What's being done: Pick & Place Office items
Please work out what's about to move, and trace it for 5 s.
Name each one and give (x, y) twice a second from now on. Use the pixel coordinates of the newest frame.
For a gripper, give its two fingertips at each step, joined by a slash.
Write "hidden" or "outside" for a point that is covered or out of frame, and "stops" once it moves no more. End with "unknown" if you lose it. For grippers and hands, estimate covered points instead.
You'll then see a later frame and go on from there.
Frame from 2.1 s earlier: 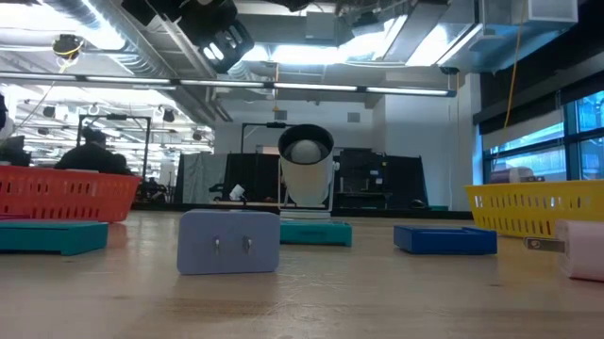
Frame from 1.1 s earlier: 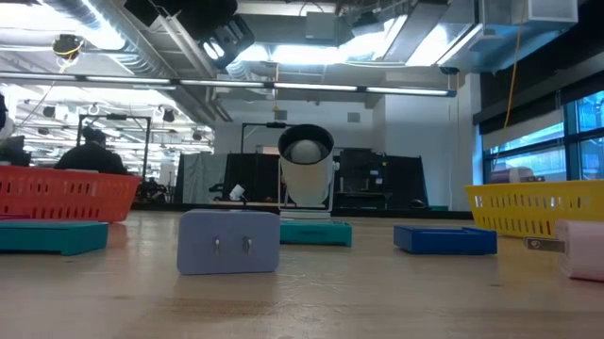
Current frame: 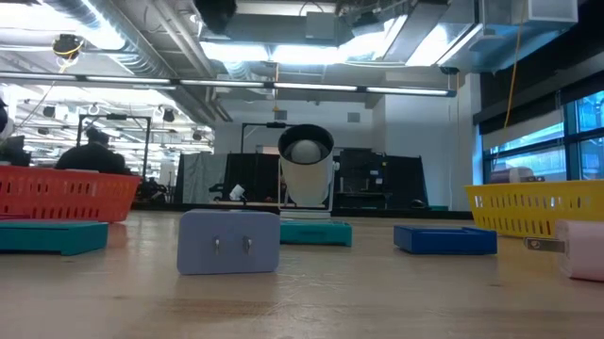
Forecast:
green charger block: hidden hidden (452, 82) (565, 130) (576, 141) (581, 173) (586, 174) hidden hidden hidden hidden
robot's left gripper: outside (231, 14)/outside (209, 47)/(208, 38) (205, 40)/(204, 30) (204, 36)/(202, 25) (204, 37)/(202, 26) (203, 40)/(201, 29) (206, 47)/(204, 36) (203, 49)/(201, 38) (204, 47)/(203, 33) (208, 54)/(208, 40)
robot's right gripper: outside (331, 11)/(339, 15) (444, 84)/(450, 86) (561, 133)/(565, 132) (573, 158)/(578, 158) (581, 178)/(585, 175) (583, 178)/(587, 175) (590, 177)/(596, 167) (550, 130)/(558, 134) (600, 57)/(582, 99) outside

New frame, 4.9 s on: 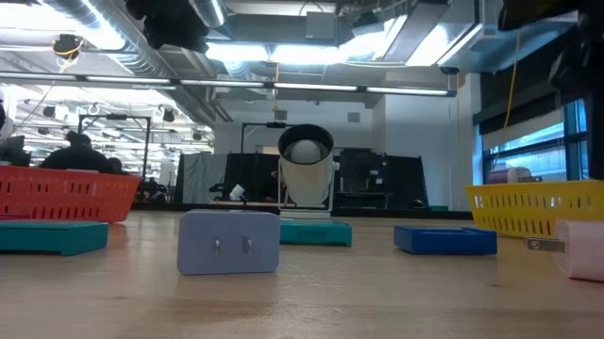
pink wall charger: (580, 250) (580, 250) (580, 250) (580, 250) (580, 250) (570, 237) (559, 225) (550, 195) (542, 139) (533, 83) (530, 52)
robot's left gripper: (208, 52)/(207, 37) (211, 65)/(209, 52) (231, 43)/(231, 28) (248, 31)/(246, 19) (238, 49)/(237, 38) (237, 50)/(235, 37) (240, 36)/(238, 23) (240, 33)/(235, 20) (227, 16)/(222, 1) (213, 12)/outside (210, 13)/outside
robot's right gripper: outside outside/(598, 196) outside/(595, 224) outside/(588, 250) outside/(590, 265) outside/(599, 277) outside/(588, 272) (567, 229)/(546, 223) (495, 120)/(494, 130) (491, 60)/(500, 72) (521, 55)/(531, 63)

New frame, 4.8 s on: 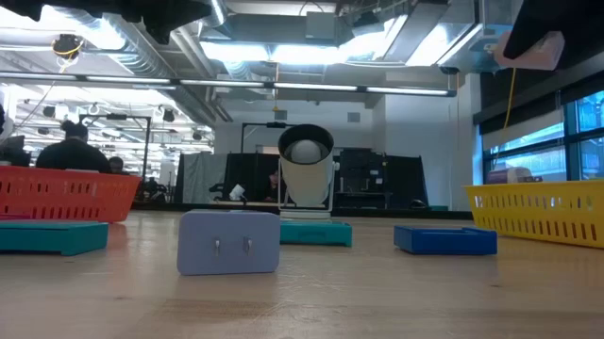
pink wall charger: (528, 50) (533, 56) (533, 70) (528, 93) (534, 121) (556, 156) (568, 179) (566, 177) hidden hidden hidden
robot's left gripper: (211, 10)/outside (210, 10)/outside (210, 10)/outside (221, 47)/(223, 37) (241, 70)/(246, 63) (239, 68)/(244, 63) (239, 68)/(244, 61) (240, 67)/(244, 61) (240, 67)/(244, 61) (240, 66)/(245, 59) (245, 60)/(246, 46)
robot's right gripper: (509, 58)/(520, 67) (509, 36)/(521, 45) (530, 94)/(539, 101) (513, 106)/(516, 122) (520, 140)/(523, 153) (544, 147)/(545, 164) (555, 182)/(557, 197) (554, 180)/(556, 196) (544, 163)/(544, 181) (505, 89)/(504, 106) (473, 81)/(463, 99)

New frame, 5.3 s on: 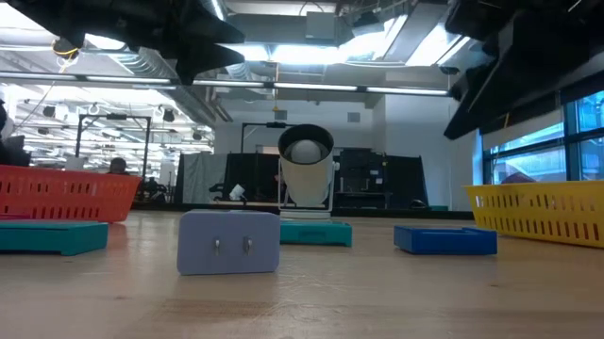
flat blue box: (445, 240) (445, 240) (445, 240) (445, 240) (443, 239) (440, 238) (430, 225) (397, 168) (374, 126) (351, 85) (332, 51)
robot's left gripper: (245, 58)/(245, 41) (245, 58)/(245, 41) (245, 57)/(244, 40) (245, 58)/(244, 40) (244, 61)/(243, 44) (244, 61)/(243, 43) (244, 61)/(243, 41) (243, 58)/(241, 35) (254, 39)/(250, 9) (284, 59)/(283, 28) (313, 50)/(312, 18)
robot's right gripper: (469, 118)/(448, 136) (471, 170)/(441, 183) (459, 198)/(431, 204) (459, 236)/(433, 236) (451, 246)/(429, 244) (438, 243)/(429, 243) (432, 240)/(423, 240) (399, 164)/(392, 164) (358, 86)/(357, 84) (335, 55)/(336, 51) (333, 57)/(332, 53)

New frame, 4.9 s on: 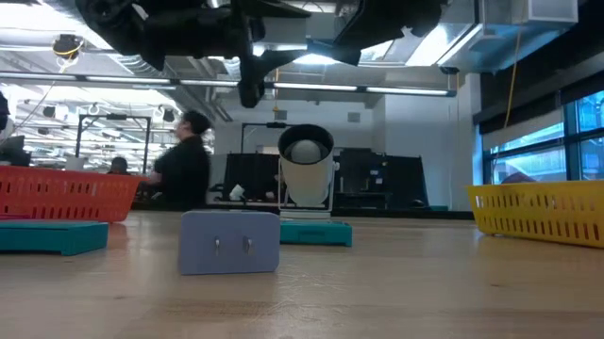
flat blue box: (333, 52) (327, 48) (321, 45) (318, 46) (319, 45) (294, 51) (222, 57) (163, 99) (129, 123) (95, 147) hidden
robot's left gripper: (312, 48)/(311, 16) (313, 54)/(313, 22) (313, 55)/(313, 26) (313, 49)/(313, 39) (313, 49)/(313, 39) (295, 56)/(295, 49) (212, 47)/(212, 42) (157, 107)/(158, 104) (98, 136)/(97, 133) (91, 146)/(92, 142) (79, 175)/(81, 173)
robot's right gripper: (332, 55)/(332, 51) (324, 51)/(324, 47) (318, 43)/(318, 41) (317, 43)/(317, 40) (311, 35)/(313, 32) (317, 25)/(327, 20) outside/(329, 3) outside outside outside outside

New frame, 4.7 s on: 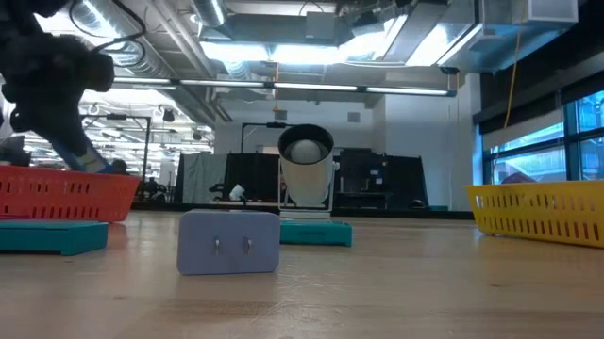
robot's left gripper: (81, 157)/(82, 154) (86, 178)/(88, 177) (84, 181)/(88, 179) (116, 146)/(120, 139) (141, 112)/(141, 103) (169, 87)/(167, 72) (213, 95)/(209, 81) (241, 120)/(231, 102) (270, 158)/(260, 147) (283, 160)/(275, 151) (302, 201)/(295, 193)
robot's right gripper: outside outside outside/(323, 1) outside/(326, 5) outside/(327, 8) (309, 0)/(321, 16) outside outside (329, 15)/(341, 24) outside outside

